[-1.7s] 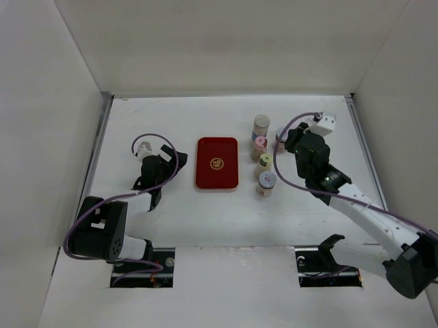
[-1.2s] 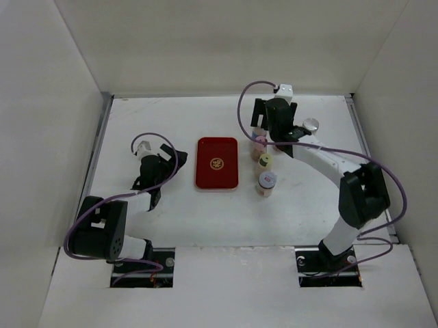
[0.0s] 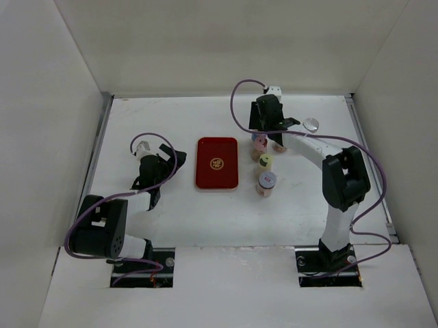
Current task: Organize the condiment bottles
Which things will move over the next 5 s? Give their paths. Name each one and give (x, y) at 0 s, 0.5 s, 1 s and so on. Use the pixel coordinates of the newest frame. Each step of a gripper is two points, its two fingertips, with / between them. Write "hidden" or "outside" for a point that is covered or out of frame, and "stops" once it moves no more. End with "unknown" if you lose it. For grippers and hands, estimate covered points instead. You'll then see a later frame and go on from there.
tall silver-lid blue-label bottle: (260, 128) (249, 119) (216, 131) (207, 136) stops
pink-cap spice bottle: (259, 148) (259, 148) hidden hidden (259, 148) (259, 148) (259, 148) (242, 141) (226, 140) stops
robot's right gripper: (253, 122)/(268, 123) (248, 108)/(264, 109) (205, 125)/(219, 122) (200, 130)/(216, 127) (211, 118)/(229, 114) (252, 128)/(272, 129) (253, 139)/(268, 139) (247, 132)/(259, 132) (220, 135)/(232, 134) (224, 134)/(242, 132) (254, 150)/(275, 150)

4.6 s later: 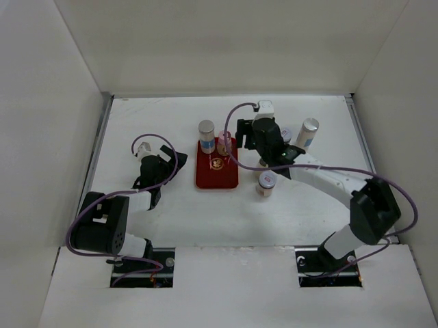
yellow-cap spice bottle: (264, 165) (264, 165) (245, 153) (219, 154) (210, 155) stops
short white-lid sauce jar: (266, 184) (266, 184) (266, 184) (266, 184) (266, 184) (266, 184) (266, 184) (262, 180) (242, 163) (226, 160) (224, 158)
robot's right gripper: (237, 134)/(256, 132) (255, 155)/(274, 154) (248, 147)/(261, 146) (210, 149)/(221, 146) (198, 151)/(214, 146) (219, 146)/(239, 142) (261, 173)/(284, 172) (257, 180)/(274, 179) (229, 157)/(245, 154) (217, 156)/(232, 152) (230, 140)/(250, 138)

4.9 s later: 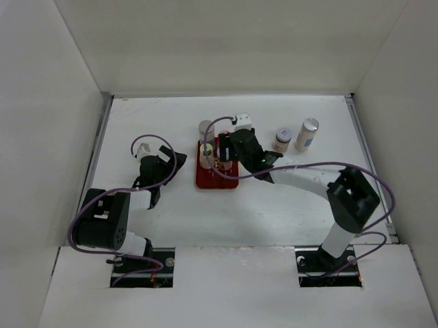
short white-lid sauce jar: (282, 139) (282, 139) (281, 139) (275, 150) (232, 175) (229, 175) stops
tall silver-lid white bottle: (307, 135) (307, 135) (307, 135) (307, 135) (307, 135) (307, 135) (307, 135) (307, 135) (307, 135) (297, 135) (238, 143)
robot's left gripper: (173, 169)/(185, 155) (173, 169)/(185, 155) (173, 169)/(185, 156) (173, 169)/(185, 155) (174, 170)/(185, 156) (173, 169)/(184, 156) (168, 159)/(179, 149) (181, 152)/(193, 149) (182, 152)/(195, 152) (152, 160)/(163, 149) (153, 164)/(164, 152)
robot's right gripper: (221, 148)/(240, 144) (271, 129)/(292, 133) (273, 129)/(291, 133) (269, 142)/(285, 145) (225, 170)/(241, 166) (221, 170)/(236, 167) (217, 164)/(237, 159) (291, 114)/(314, 122) (298, 119)/(319, 126) (298, 122)/(312, 127) (221, 125)/(238, 121)

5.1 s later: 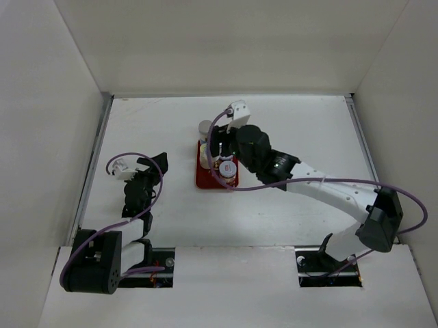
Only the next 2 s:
tall silver-lid white bottle: (224, 144) (206, 161) (205, 166) stops
robot's right gripper: (207, 137)/(223, 131) (197, 155)/(211, 148) (193, 162)/(212, 153) (269, 126)/(293, 131) (281, 142)/(301, 151)

